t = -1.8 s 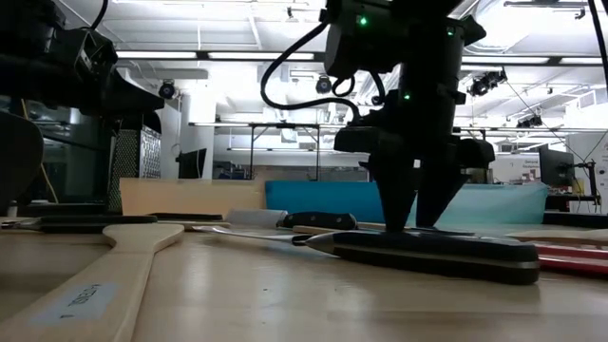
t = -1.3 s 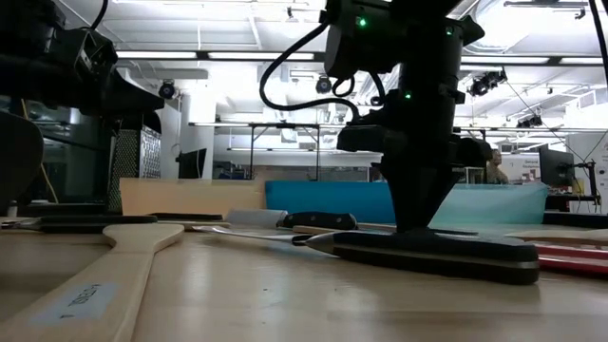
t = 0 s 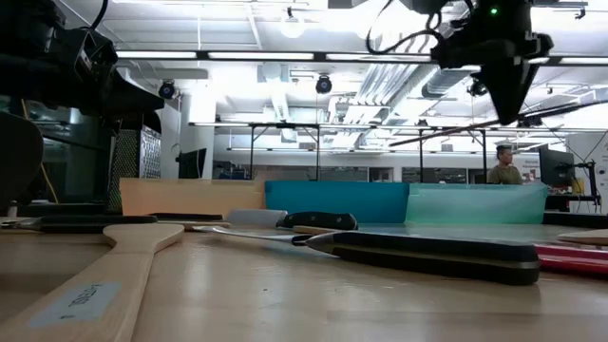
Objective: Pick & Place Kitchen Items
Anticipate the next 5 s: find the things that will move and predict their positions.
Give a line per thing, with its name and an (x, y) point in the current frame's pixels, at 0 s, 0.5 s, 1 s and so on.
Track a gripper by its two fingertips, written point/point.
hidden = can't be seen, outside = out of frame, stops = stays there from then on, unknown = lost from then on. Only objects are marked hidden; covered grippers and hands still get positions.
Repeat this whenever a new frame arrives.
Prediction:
black-handled long knife: (503, 122) (490, 128) (485, 146) (480, 159) (478, 168) (480, 173) (483, 179) (486, 187) (485, 191) stops
robot's right gripper: (509, 123)/(512, 121) (494, 124)/(495, 122) (494, 144)/(493, 141) (475, 161)/(473, 159) (474, 171)/(473, 169) (476, 176)/(476, 174) (476, 177)/(476, 175) (475, 178)/(474, 173) (493, 174)/(493, 169) (515, 165)/(515, 165) (561, 176)/(561, 176)

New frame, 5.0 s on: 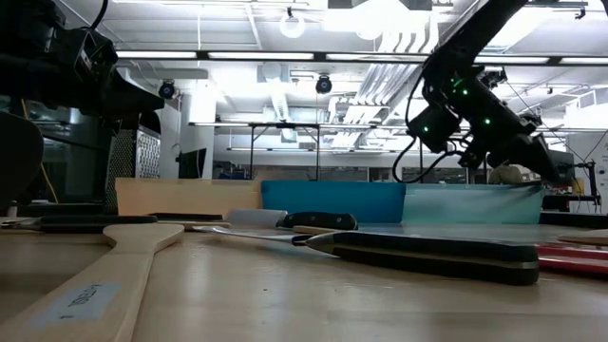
robot's right gripper: (563, 176)/(563, 176) (545, 175)/(545, 175) (537, 159)/(537, 159) (560, 179)/(560, 179) (550, 174)/(550, 174) (544, 177)/(544, 177) (483, 171)/(483, 171) (458, 156)/(458, 156) (442, 163)/(442, 163) (434, 174)/(434, 174) (431, 192)/(432, 193)

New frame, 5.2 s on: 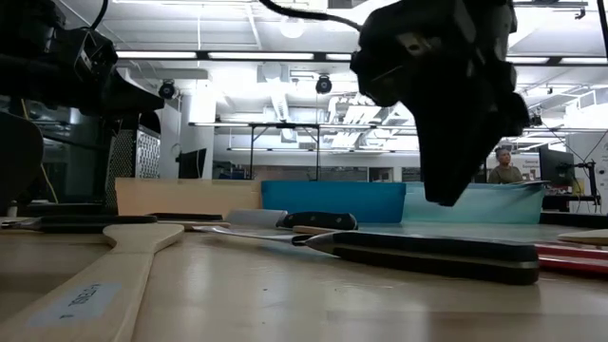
red-handled knife: (503, 249) (503, 249) (507, 248) (508, 248) (504, 247) (498, 208) (490, 158) (458, 136) (429, 125) (433, 128) (472, 148)
robot's right gripper: (440, 202)/(448, 206) (474, 243)/(490, 243) (491, 262)/(504, 258) (495, 268)/(505, 264) (501, 267)/(504, 265) (491, 216)/(492, 215) (509, 147)/(508, 144) (449, 143)/(450, 140) (428, 120)/(429, 118) (440, 127)/(441, 125) (478, 146)/(478, 144)

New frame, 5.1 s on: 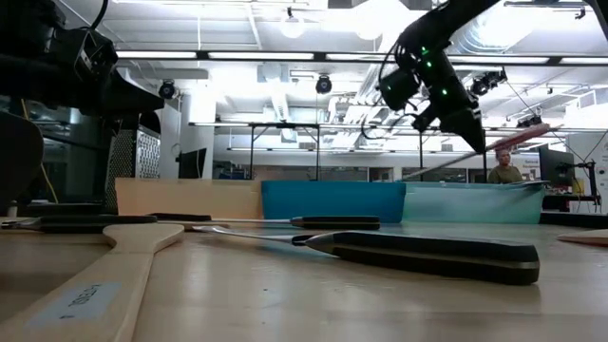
red-handled knife: (481, 152) (487, 159) (480, 165) (486, 174) (486, 183) stops
robot's right gripper: (486, 149)/(486, 148) (488, 158)/(487, 157) (476, 165)/(476, 164) (485, 174)/(484, 173) (478, 177)/(477, 175) (477, 179)/(480, 173) (477, 159)/(488, 153) (464, 115)/(482, 117) (490, 91)/(513, 95) (591, 120)/outside outside

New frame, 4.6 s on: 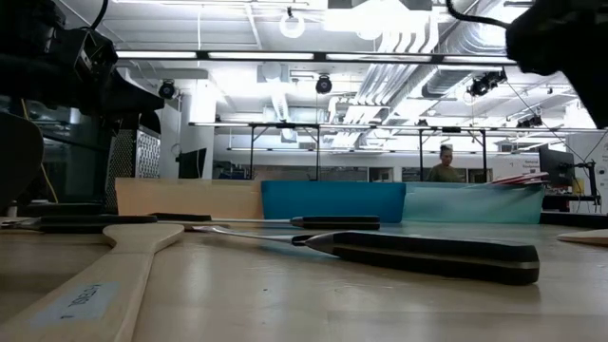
wooden spatula: (587, 237) (587, 237) (587, 237) (587, 237) (587, 237) (584, 237) (580, 237) (557, 220) (512, 175) (421, 141) (338, 115)
robot's right gripper: outside outside outside outside outside outside outside outside (509, 184)/(517, 187) (385, 128)/(391, 132) (299, 87)/(304, 92)

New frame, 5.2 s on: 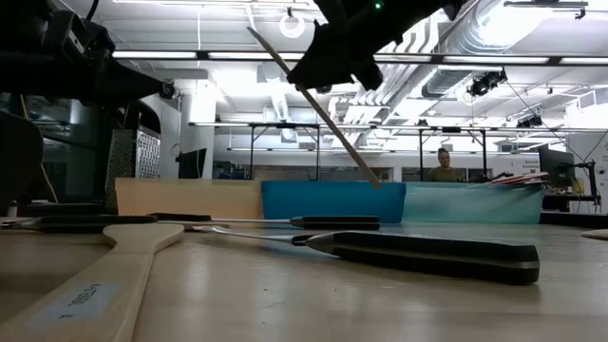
wooden spatula: (314, 105) (295, 85) (282, 67) (279, 59) (279, 59) (279, 60) (269, 75) (245, 93) (211, 106) (189, 123) (181, 139)
robot's left gripper: (161, 85)/(161, 85) (172, 88)/(170, 83) (194, 76)/(186, 56) (253, 56)/(253, 40) (283, 59)/(285, 45) (286, 54)/(286, 49) (283, 64)/(283, 60) (246, 96)/(249, 95) (204, 115)/(208, 118) (179, 133)/(184, 136) (176, 146)/(181, 148)
robot's right gripper: (291, 81)/(295, 85) (272, 48)/(275, 53) (269, 18)/(271, 24) (271, 10)/(273, 16) (271, 10)/(273, 16) (271, 11)/(273, 17) (270, 15)/(275, 28) (274, 36)/(286, 53) (275, 47)/(287, 64) stops

